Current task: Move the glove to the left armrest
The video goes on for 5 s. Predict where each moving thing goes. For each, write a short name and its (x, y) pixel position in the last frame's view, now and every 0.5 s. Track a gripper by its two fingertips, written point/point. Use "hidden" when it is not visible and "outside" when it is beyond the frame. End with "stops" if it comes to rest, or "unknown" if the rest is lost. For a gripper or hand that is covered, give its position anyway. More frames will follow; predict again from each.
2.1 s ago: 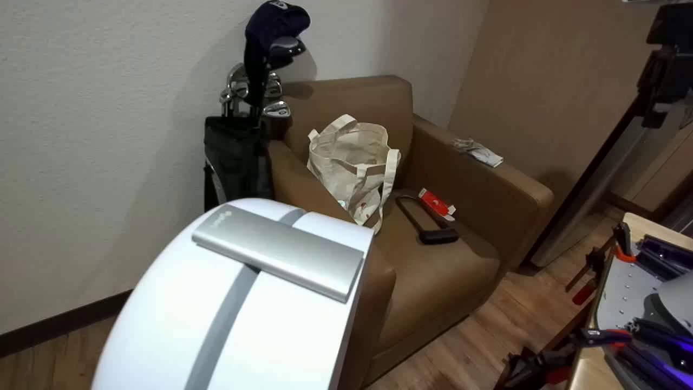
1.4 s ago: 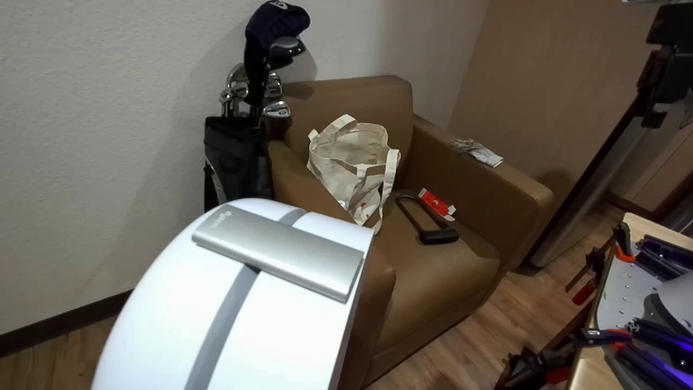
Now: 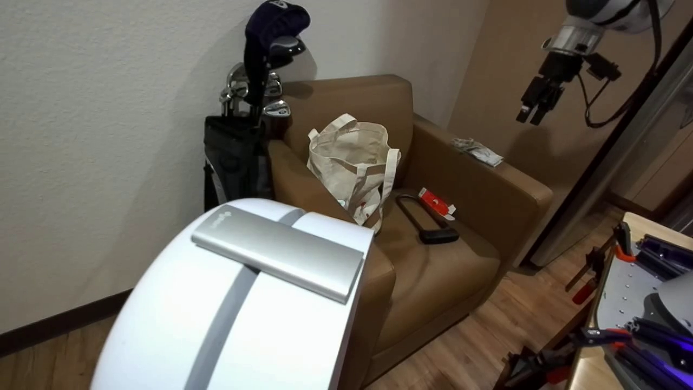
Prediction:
white golf glove: (478, 153) (478, 153) (478, 153) (478, 153) (478, 153) (477, 152) (474, 146) (462, 133) (452, 140) (445, 154) (437, 164)
gripper: (533, 125)/(520, 123) (523, 123)/(511, 124) (497, 119)/(486, 126) (503, 136)/(490, 141) (489, 142)/(477, 147) (481, 150)/(472, 153) (474, 149)/(472, 150) (459, 130)/(459, 130) (454, 139)/(453, 139) (453, 147)/(453, 147) (442, 161)/(442, 161)

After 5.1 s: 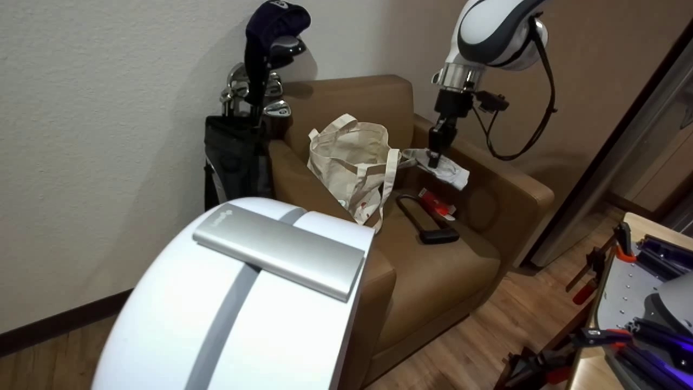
white golf glove: (435, 167) (419, 176) (396, 194) (364, 210) (348, 212) (352, 219) (360, 232) (361, 244) stops
gripper: (434, 166)/(433, 167) (412, 175)/(411, 176) (394, 193)/(393, 193) (353, 206)/(351, 206) (344, 210)/(343, 210) (345, 207)/(343, 207) (357, 229)/(355, 230) (358, 236)/(352, 238) (359, 230)/(337, 234) (360, 198)/(330, 199) (390, 195)/(368, 188)

